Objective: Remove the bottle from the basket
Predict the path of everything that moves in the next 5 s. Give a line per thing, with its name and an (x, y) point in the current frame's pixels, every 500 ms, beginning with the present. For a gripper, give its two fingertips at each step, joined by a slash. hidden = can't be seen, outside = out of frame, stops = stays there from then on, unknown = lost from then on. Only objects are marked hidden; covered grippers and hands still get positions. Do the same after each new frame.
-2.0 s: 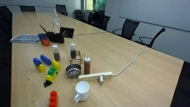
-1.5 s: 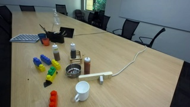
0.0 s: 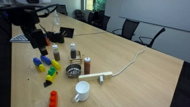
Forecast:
squeeze bottle with dark liquid: (73, 51) (73, 51) (73, 51) (73, 51) (73, 51) (73, 51) (73, 51) (73, 51) (73, 51) (74, 51) (78, 48)
robot gripper: (36, 48)/(45, 55) (46, 46)/(56, 51) (57, 45)/(68, 48) (58, 46)/(68, 49) (62, 45)/(73, 48) (66, 45)/(76, 47) (66, 45)/(77, 46) (65, 47)/(75, 48) (69, 48)/(77, 49) (71, 48)/(77, 49) (74, 45)/(80, 46)

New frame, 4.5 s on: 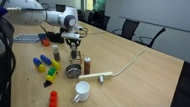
squeeze bottle with dark liquid: (74, 51) (78, 48) (84, 37) (83, 31) (77, 27) (69, 28) (67, 28) (62, 27) (55, 26) (49, 27) (43, 30)
robot gripper: (71, 48)/(77, 49) (75, 45)/(80, 45) (80, 34)/(86, 34) (80, 27)/(85, 27) (73, 23)/(79, 24) (65, 24)/(72, 25) (63, 24)/(70, 25) (58, 23)/(65, 24) (51, 21)/(58, 23) (45, 23)/(52, 24) (39, 25)/(46, 27)

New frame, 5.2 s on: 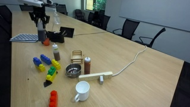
squeeze bottle with dark liquid: (41, 31) (37, 35) (35, 40) (32, 44) (31, 45) (32, 47) (32, 48) (33, 49) (36, 50) stops
robot gripper: (37, 27)/(44, 28) (33, 31)/(41, 33) (31, 37)/(39, 38) (29, 41)/(36, 42) (28, 42)/(35, 43) (28, 44)/(36, 44) (28, 45)/(36, 46) (29, 46)/(37, 47) (32, 46)/(39, 47) (33, 45)/(41, 45) (33, 41)/(44, 42)

